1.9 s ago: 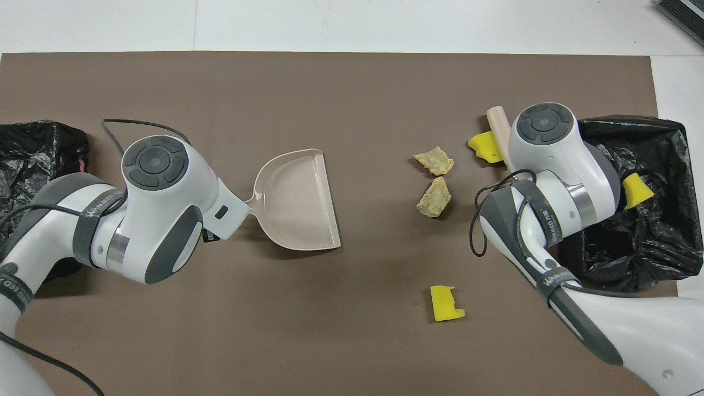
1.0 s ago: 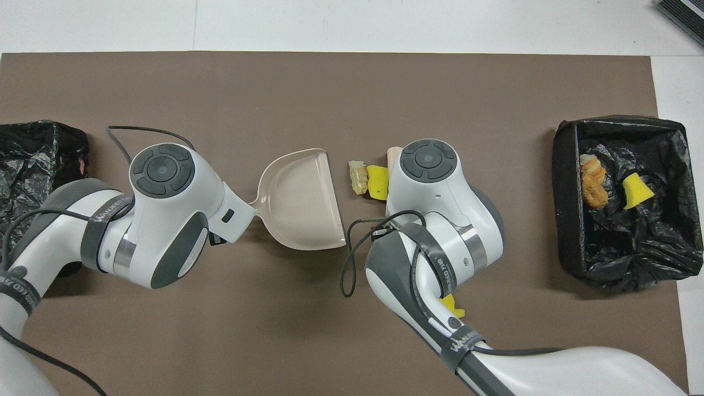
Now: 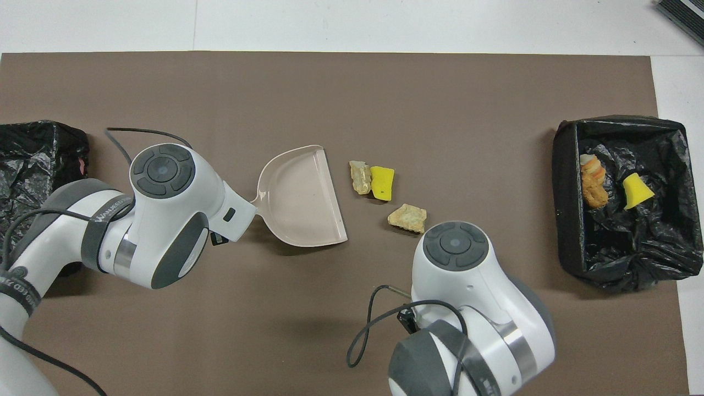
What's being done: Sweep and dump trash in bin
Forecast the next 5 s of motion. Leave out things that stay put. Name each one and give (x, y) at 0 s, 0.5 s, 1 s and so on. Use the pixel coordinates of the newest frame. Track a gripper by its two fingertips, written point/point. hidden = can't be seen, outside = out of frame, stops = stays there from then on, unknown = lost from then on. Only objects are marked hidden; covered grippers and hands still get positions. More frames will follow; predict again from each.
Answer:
beige hand brush: (445, 306) (442, 345) (434, 345) (419, 285) (394, 229) (378, 218) (405, 192) (430, 167) (391, 179) (352, 202) (335, 218)
yellow sponge piece: (382, 183) (382, 183) (382, 183) (382, 183) (363, 148) (354, 138) (350, 135) (350, 135) (340, 139) (315, 148) (302, 155)
L-shaped yellow sponge piece: hidden (442, 300) (436, 297) (412, 250) (386, 192) (363, 187) (372, 182) (382, 187) (370, 195) hidden hidden
tan bread piece: (360, 177) (360, 177) (360, 177) (360, 177) (349, 167) (344, 165) (345, 164) (345, 164) (333, 167) (302, 173) (286, 176)
tan bread piece: (407, 218) (407, 221) (406, 222) (406, 221) (393, 169) (381, 157) (379, 154) (380, 155) (363, 162) (323, 182) (301, 197)
robot's right gripper: (441, 347)/(428, 341) outside outside/(405, 391) (398, 328)/(389, 322) (375, 269)/(366, 263) (364, 270)/(353, 267) (410, 242)/(399, 242) (455, 207)/(444, 209) (412, 219)/(402, 222) (355, 252)/(344, 255) (349, 266)/(338, 269)

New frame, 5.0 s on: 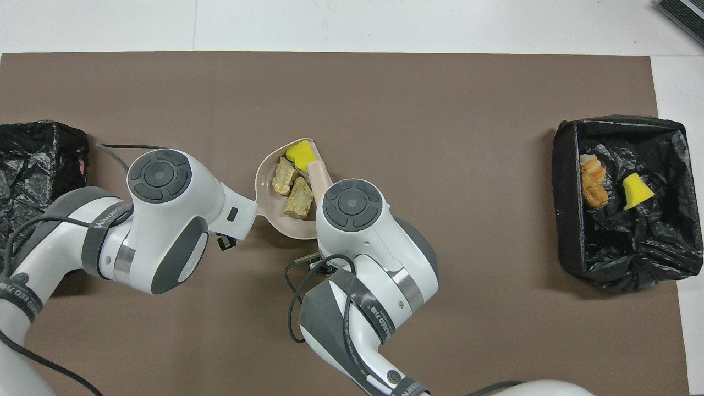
beige dustpan: (290, 192) (290, 192) (290, 192) (290, 192) (290, 192) (291, 188) (292, 183) (286, 179) (224, 159) (136, 138) (48, 158)
beige hand brush: (333, 219) (332, 220) (378, 192) (394, 201) (351, 218) (350, 214) (366, 205) (372, 210) (364, 251) (337, 309) (331, 330)
yellow sponge piece: (301, 155) (301, 155) (302, 156) (303, 156) (303, 156) (305, 151) (307, 144) (299, 139) (235, 118) (145, 95) (51, 121)
L-shaped yellow sponge piece: hidden (340, 191) (340, 191) (340, 191) (322, 194) (320, 193) (329, 191) (324, 189) (264, 167) (178, 147) (79, 173)
tan bread piece: (285, 176) (285, 176) (285, 176) (285, 176) (281, 174) (281, 169) (282, 163) (276, 159) (211, 140) (130, 119) hidden
tan bread piece: (299, 198) (300, 198) (300, 198) (300, 198) (291, 199) (289, 195) (292, 190) (288, 185) (227, 166) (139, 147) (42, 168)
robot's left gripper: (228, 227)/(223, 214) (228, 227)/(223, 214) (229, 227)/(223, 214) (229, 227)/(223, 214) (229, 227)/(223, 214) (233, 227)/(227, 214) (235, 220)/(229, 207) (231, 218)/(224, 205) (165, 207)/(156, 195) (62, 194)/(52, 182) outside
robot's right gripper: (350, 266)/(339, 269) (355, 274)/(342, 277) (397, 245)/(385, 248) (415, 241)/(405, 244) (363, 268)/(352, 271) (370, 258)/(359, 261) (388, 256)/(376, 258) (389, 262)/(377, 264) (390, 293)/(377, 293) (345, 369)/(332, 370) outside

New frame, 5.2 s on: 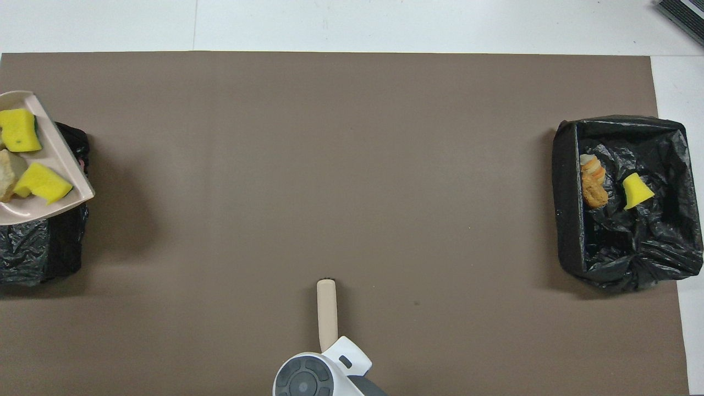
beige dustpan: (16, 165) (4, 206) hidden hidden hidden hidden (20, 155) (95, 129) (213, 132) (299, 140) (327, 141)
yellow sponge piece: (18, 130) hidden (3, 180) (3, 180) hidden hidden (3, 180) (3, 180) hidden (3, 180) (3, 180)
L-shaped yellow sponge piece: (43, 183) (2, 207) (4, 231) (5, 246) (5, 246) (5, 246) (5, 246) (5, 246) hidden hidden (5, 246)
tan bread piece: hidden hidden hidden hidden hidden (22, 167) (34, 150) hidden hidden (34, 150) (34, 150)
tan bread piece: (7, 175) hidden hidden (2, 213) (2, 213) (2, 213) hidden (2, 213) hidden (2, 213) (2, 213)
robot's left gripper: outside outside outside outside outside outside outside (3, 190)/outside (197, 210)/(179, 204) (308, 214)/(292, 212) (322, 199)/(308, 198)
robot's right gripper: outside (341, 389)/(329, 390) (345, 382)/(317, 382) (371, 327)/(325, 319) (489, 273)/(437, 256) (583, 231)/(524, 213) (625, 191)/(562, 176) (630, 185)/(566, 172) (635, 184)/(572, 169) stops

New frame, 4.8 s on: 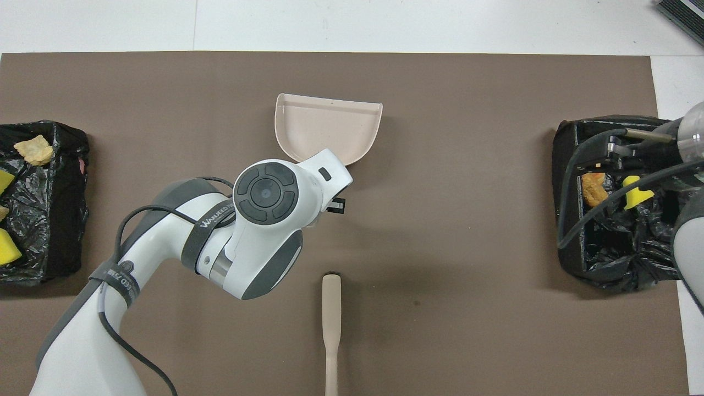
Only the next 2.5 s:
robot's left gripper: (321, 202)/(306, 200) (325, 203)/(311, 202) (339, 202)/(302, 202) (297, 172)/(254, 177) (192, 172)/(140, 170) (104, 184)/(41, 183)

